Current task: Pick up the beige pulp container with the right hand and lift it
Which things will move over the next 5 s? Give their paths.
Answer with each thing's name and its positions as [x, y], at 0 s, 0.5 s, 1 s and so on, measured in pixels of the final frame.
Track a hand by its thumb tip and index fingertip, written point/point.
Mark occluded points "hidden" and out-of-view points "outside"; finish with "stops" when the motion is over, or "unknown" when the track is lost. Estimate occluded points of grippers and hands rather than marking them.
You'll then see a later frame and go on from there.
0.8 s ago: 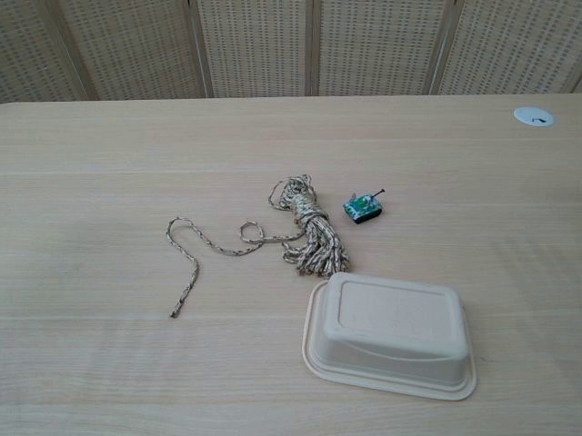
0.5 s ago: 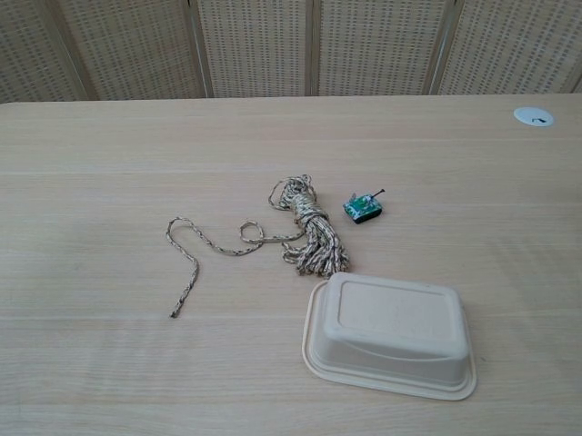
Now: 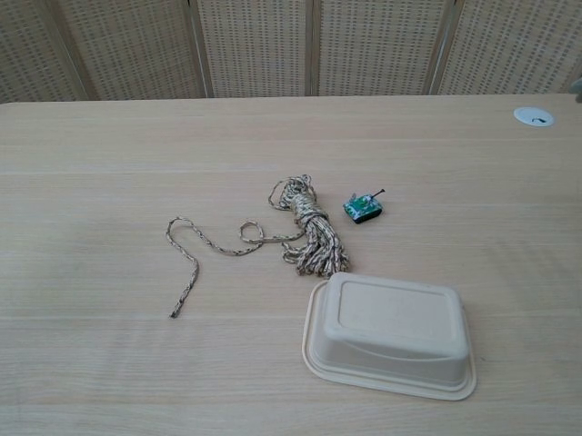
beige pulp container: [389, 334] [389, 334] [389, 334] [389, 334] [389, 334] [389, 334] [373, 308] [361, 298] [362, 288] [389, 199] [416, 77]
bundle of speckled rope: [297, 233] [297, 233] [297, 233] [297, 233] [297, 233] [297, 233] [291, 227] [286, 224] stops
right robot hand: [580, 195]/[570, 89] [563, 268]/[505, 160] [534, 323]/[458, 211] [493, 356]/[421, 241] [451, 379]/[388, 263] [409, 369]/[360, 262] [398, 337]/[359, 241] [388, 323]/[351, 231] [385, 308]/[351, 228] [410, 217]/[393, 150] [435, 94]/[425, 42]

